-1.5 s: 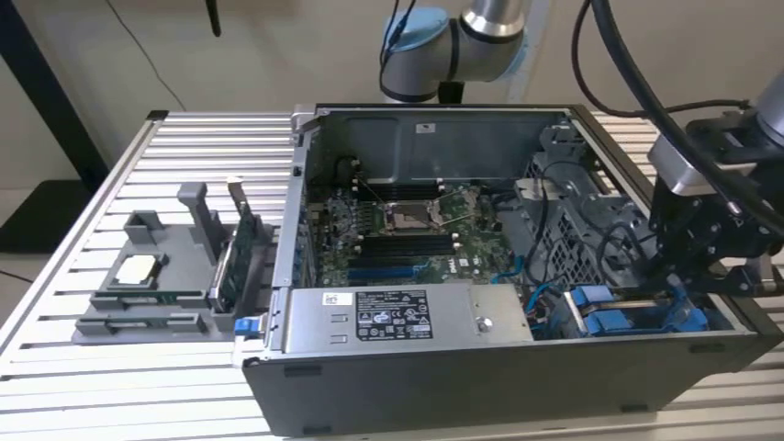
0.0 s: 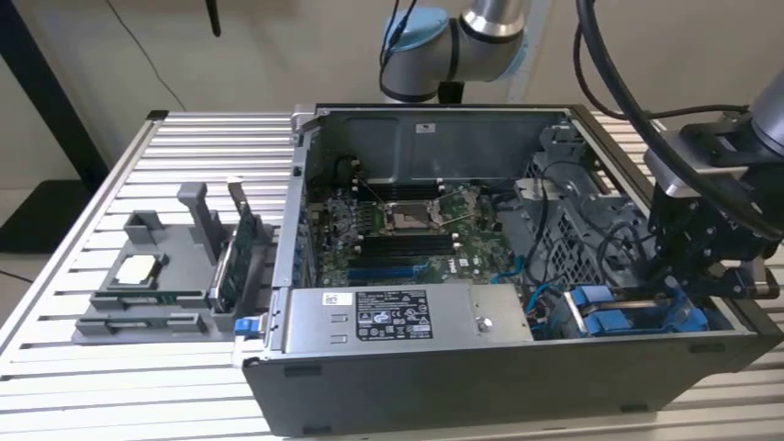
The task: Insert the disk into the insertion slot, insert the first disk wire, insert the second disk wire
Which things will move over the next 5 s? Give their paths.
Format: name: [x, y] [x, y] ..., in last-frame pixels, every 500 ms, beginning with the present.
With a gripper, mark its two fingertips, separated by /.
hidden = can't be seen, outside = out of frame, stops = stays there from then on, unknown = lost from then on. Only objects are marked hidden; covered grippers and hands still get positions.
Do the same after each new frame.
gripper: [651, 279]/[656, 288] [649, 282]/[654, 291] [647, 279]/[655, 294] [651, 273]/[660, 289] [656, 267]/[665, 282] [661, 261]/[670, 276] [665, 256]/[674, 271] [668, 252]/[677, 267] stops

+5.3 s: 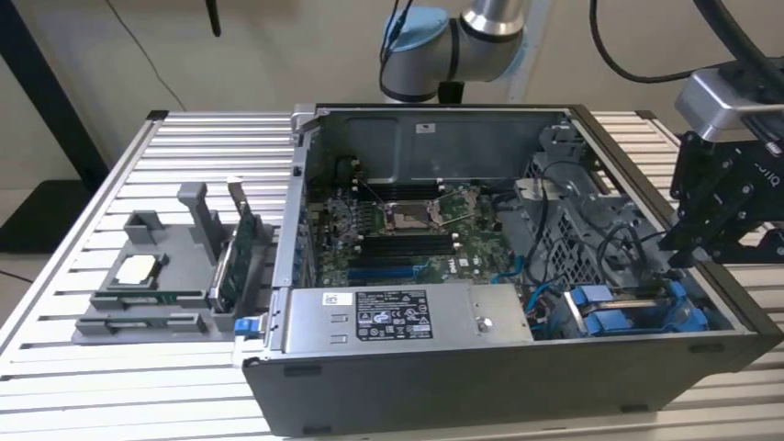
gripper: [671, 248]/[680, 263] [670, 246]/[680, 261] [671, 241]/[681, 256] [679, 240]/[689, 255] [690, 239]/[700, 254] [694, 239]/[704, 254] [693, 240]/[704, 255] [693, 241]/[703, 256] stops

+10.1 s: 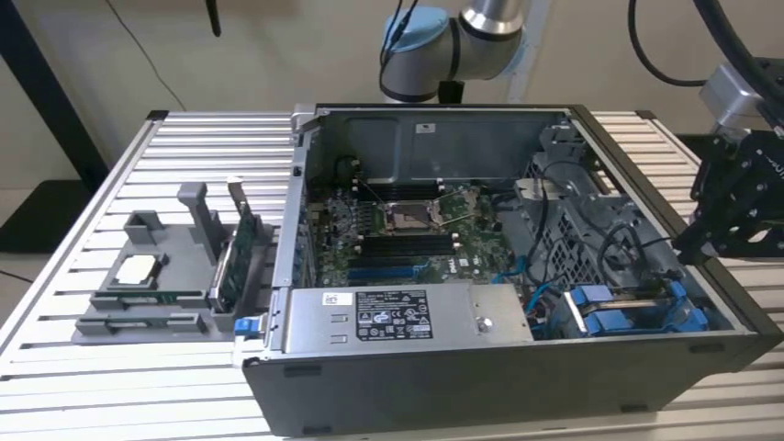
black disk wire: [633, 246] [633, 246] [634, 247] [634, 247] [632, 245] [625, 242] [619, 238] [608, 237] [600, 237] [597, 243] [596, 249]
gripper: [686, 251]/[689, 257] [684, 249]/[690, 261] [685, 251]/[690, 260] [688, 255]/[690, 260] [685, 251]/[688, 256] [671, 245]/[673, 250] [654, 238]/[656, 243] [632, 235]/[633, 240] [611, 237]/[612, 242] [609, 247]/[610, 252] [608, 259]/[609, 265]

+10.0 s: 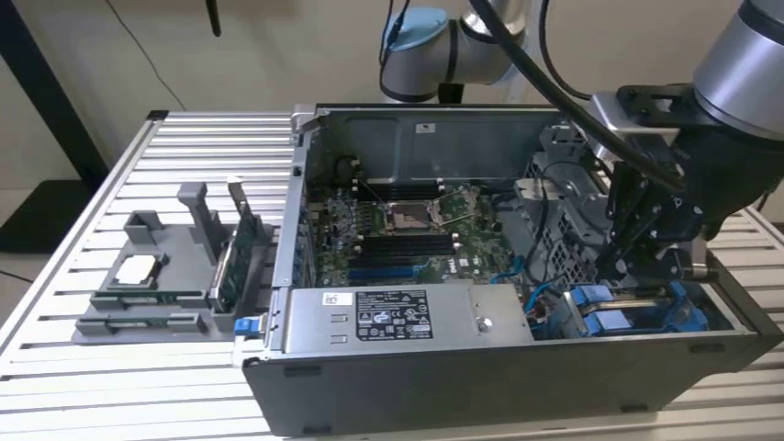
gripper: [607, 268]/[609, 274] [614, 269]/[616, 274] [614, 269]/[616, 275] [615, 269]/[617, 275] [617, 270]/[619, 275] [622, 271]/[625, 276] [626, 273]/[628, 278] [627, 276]/[629, 281] stops

